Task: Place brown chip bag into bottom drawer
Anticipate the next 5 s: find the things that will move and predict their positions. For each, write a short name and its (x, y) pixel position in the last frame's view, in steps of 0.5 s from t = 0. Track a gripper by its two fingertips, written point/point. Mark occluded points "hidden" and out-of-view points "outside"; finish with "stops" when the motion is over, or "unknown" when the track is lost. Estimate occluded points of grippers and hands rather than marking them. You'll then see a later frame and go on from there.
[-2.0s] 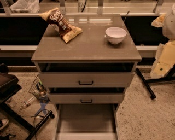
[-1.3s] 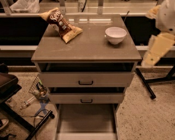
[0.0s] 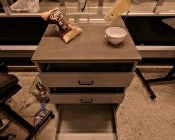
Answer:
brown chip bag: (61, 25) (61, 25) (61, 25) (61, 25) (61, 25) (60, 26) (56, 27) (57, 27) (58, 27) (81, 17) (103, 8)
robot gripper: (106, 19)/(113, 6) (92, 20)/(98, 9) (78, 23)/(82, 13) (67, 25)/(71, 18) (59, 27)/(63, 19) (54, 28)/(57, 21) (54, 25)/(55, 22) (54, 25)/(56, 23) (56, 25)/(57, 23) outside outside

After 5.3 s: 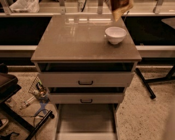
brown chip bag: (118, 1) hidden hidden (121, 3) (118, 3) (107, 18) (94, 61) (93, 89) (93, 99) (89, 107) (90, 111)
robot gripper: outside outside outside outside outside (103, 15)/(105, 10) (98, 59)/(100, 56) (95, 87)/(98, 84) (94, 97)/(97, 94) (91, 106)/(93, 104) (91, 111)/(93, 109)

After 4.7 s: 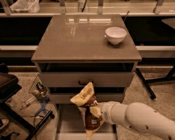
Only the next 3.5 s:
brown chip bag: (88, 109) (91, 112) (93, 115) (93, 116) (94, 118) (94, 119) stops
robot gripper: (90, 110)/(92, 107) (92, 112)/(94, 110) (93, 114)/(95, 112) (94, 115)/(95, 113) (94, 117)/(96, 115) (95, 118)/(96, 116) (96, 119)/(97, 116) (96, 119)/(97, 116)

